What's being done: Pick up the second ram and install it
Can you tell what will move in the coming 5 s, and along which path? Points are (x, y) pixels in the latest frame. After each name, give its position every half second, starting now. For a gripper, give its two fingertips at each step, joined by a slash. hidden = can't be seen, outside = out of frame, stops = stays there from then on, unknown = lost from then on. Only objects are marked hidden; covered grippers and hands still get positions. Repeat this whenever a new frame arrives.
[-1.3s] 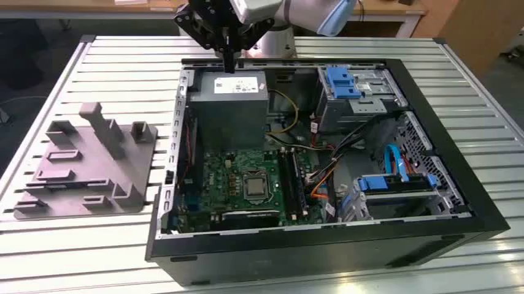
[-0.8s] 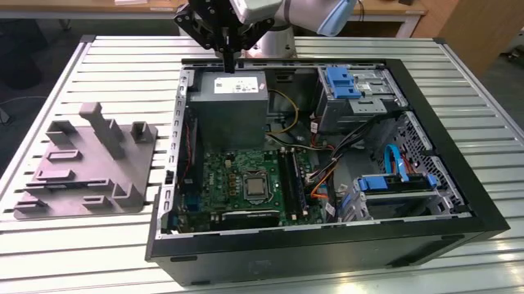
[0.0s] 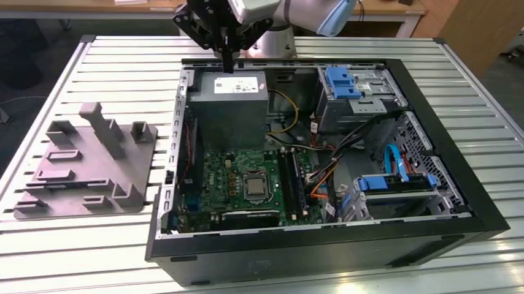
gripper: (229, 76)/(229, 76) (225, 76)/(225, 76) (220, 76)/(220, 76) (214, 77)/(214, 77) (206, 77)/(206, 77) (199, 77)/(199, 77) (192, 78)/(192, 78) (184, 78)/(184, 78) (174, 79)/(174, 79) (164, 79)/(163, 79) (154, 80)/(154, 80)

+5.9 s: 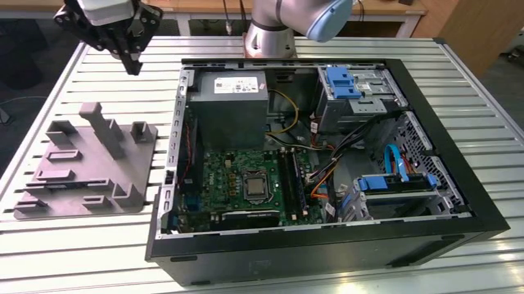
gripper: (136, 81)/(136, 81) (125, 82)/(125, 82) (113, 82)/(113, 82) (101, 83)/(101, 83) (90, 84)/(90, 84) (80, 84)/(79, 84) (69, 85)/(69, 85) (60, 86)/(59, 86) (49, 87)/(49, 87) (37, 88)/(37, 88) (27, 89)/(27, 89)

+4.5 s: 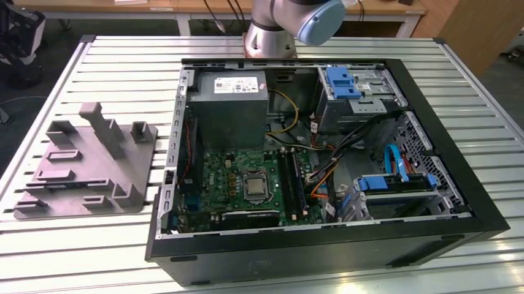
gripper: (37, 88)/(37, 88) (27, 89)/(27, 89) (26, 90)/(25, 90) (24, 92)/(24, 92) (21, 98)/(21, 98) (20, 104)/(20, 104) (20, 111)/(20, 111) (21, 115)/(21, 115) (21, 127)/(21, 127) stops

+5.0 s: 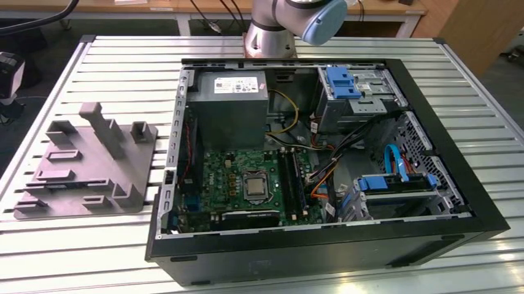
gripper: (21, 127)/(21, 127) (22, 128)/(22, 128) (25, 131)/(25, 131) (28, 134)/(28, 134) (34, 141)/(34, 141) (36, 144)/(36, 144) (37, 149)/(37, 149) (39, 158)/(39, 158) (40, 160)/(40, 160) (43, 163)/(43, 163) (45, 164)/(44, 164)

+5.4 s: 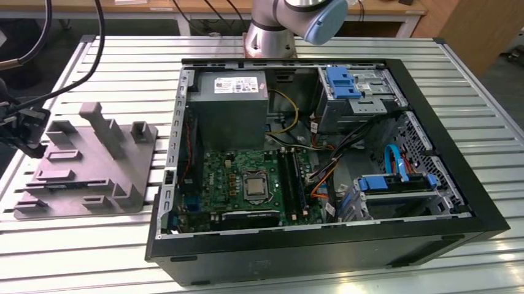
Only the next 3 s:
gripper: (46, 165)/(45, 165) (47, 167)/(47, 167) (47, 167)/(47, 167) (49, 169)/(49, 169) (52, 171)/(52, 171) (56, 175)/(56, 175) (57, 177)/(57, 177)

